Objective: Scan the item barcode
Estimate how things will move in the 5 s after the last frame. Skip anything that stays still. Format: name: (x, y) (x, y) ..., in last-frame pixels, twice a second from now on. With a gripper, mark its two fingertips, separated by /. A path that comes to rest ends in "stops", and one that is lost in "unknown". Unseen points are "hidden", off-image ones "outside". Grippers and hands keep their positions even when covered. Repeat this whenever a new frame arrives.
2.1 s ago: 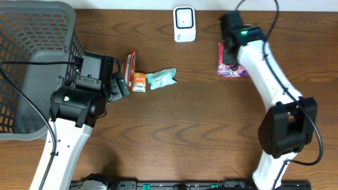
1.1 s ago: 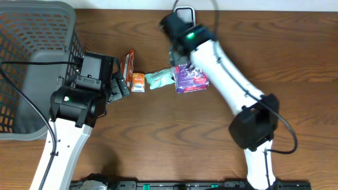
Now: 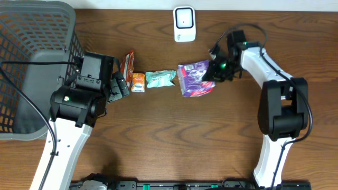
purple and red packet: (196, 79) (205, 71) (210, 67) (198, 75) (193, 77) (187, 58) (185, 35) (195, 11) (239, 29) (277, 45) (290, 54)
robot's right gripper: (206, 78)/(206, 78) (235, 64)/(236, 64) (185, 70)/(207, 63) (209, 67)/(227, 67) (199, 84)/(200, 85) (197, 69)/(198, 69) (187, 42)/(188, 43) (197, 19)/(198, 19) (203, 21)/(203, 22) (300, 54)/(302, 59) (296, 49)/(302, 62)

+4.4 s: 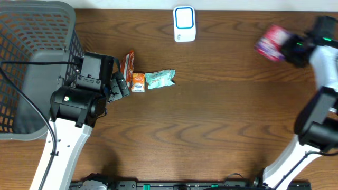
purple and red packet: (274, 43) (287, 52) (300, 61) (313, 70) stops
mint green packet: (160, 79) (160, 79) (160, 79) (160, 79) (160, 79) (160, 79) (160, 80) (160, 83) (161, 86) (162, 89) (160, 92)
robot's right gripper: (284, 50)/(285, 51) (311, 52)/(318, 67) (203, 65)/(218, 70) (154, 68)/(170, 67) (161, 82)/(172, 81) (154, 69)/(171, 65) (153, 62)/(162, 60) (163, 81)/(172, 79) (159, 69)/(174, 65) (165, 84)/(165, 84) (162, 94)/(162, 94)

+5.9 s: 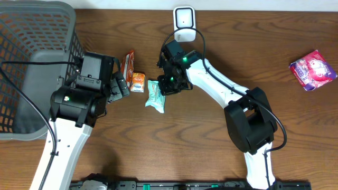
mint green packet: (156, 96) (154, 98) (152, 100) (161, 96) (162, 95) (167, 87) (177, 59) (187, 22) (194, 10) (247, 26) (284, 48)
robot's right gripper: (162, 93)/(162, 93) (157, 94)/(157, 94) (152, 99)/(152, 99) (171, 75)/(182, 74) (160, 96)/(173, 94) (166, 97)/(166, 97) (175, 45)/(175, 45) (193, 9)/(193, 9) (189, 22)/(189, 22) (257, 19)/(258, 19) (298, 47)/(310, 52)

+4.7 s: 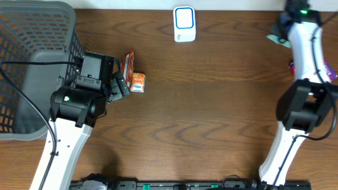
mint green packet: (281, 36) (285, 55) stops
small orange and white pack: (138, 82) (138, 82) (138, 82) (138, 82) (138, 82) (137, 82) (137, 82) (138, 83) (151, 78) (170, 62) (194, 31)
robot's right gripper: (289, 32)/(290, 32) (296, 49)/(308, 56) (252, 25)/(267, 34) (174, 56)/(196, 55) (152, 69)/(174, 65) (140, 77)/(158, 76) (135, 82)/(151, 83) (141, 86)/(142, 86) (154, 80)/(154, 80) (166, 75)/(166, 75) (205, 30)/(205, 30)

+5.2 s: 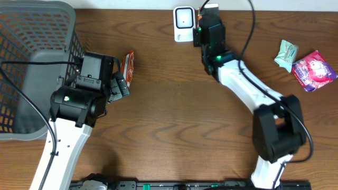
small orange and white pack: (203, 18) (191, 16) (217, 18) (274, 34) (300, 54) (302, 52) stops
red-orange snack bar: (127, 70) (127, 70) (127, 70) (127, 70) (127, 70) (127, 70) (127, 70) (127, 70) (126, 70) (139, 76) (156, 84)
robot's right gripper: (207, 23)/(207, 23) (194, 8)/(194, 8) (212, 17)/(212, 17) (295, 41)/(295, 41) (291, 48)/(315, 56) (239, 37)/(256, 47) (167, 49)/(186, 52) (130, 58)/(148, 62) (114, 80)/(130, 84) (133, 82)/(133, 82) (170, 105)/(170, 105)

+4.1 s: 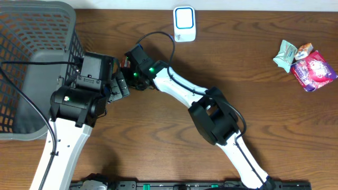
red-orange snack bar: (126, 70) (143, 78) (159, 86) (172, 92) (172, 93) (169, 94) (161, 93) (157, 97) stops
robot's right gripper: (115, 83)/(127, 86) (141, 82)/(141, 82) (173, 107)/(173, 107) (167, 84)/(186, 79) (167, 80)/(184, 78) (167, 92)/(168, 92) (156, 90)/(156, 90) (147, 99)/(158, 92) (153, 89)/(162, 85) (149, 93)/(156, 89) (148, 93)/(148, 93)

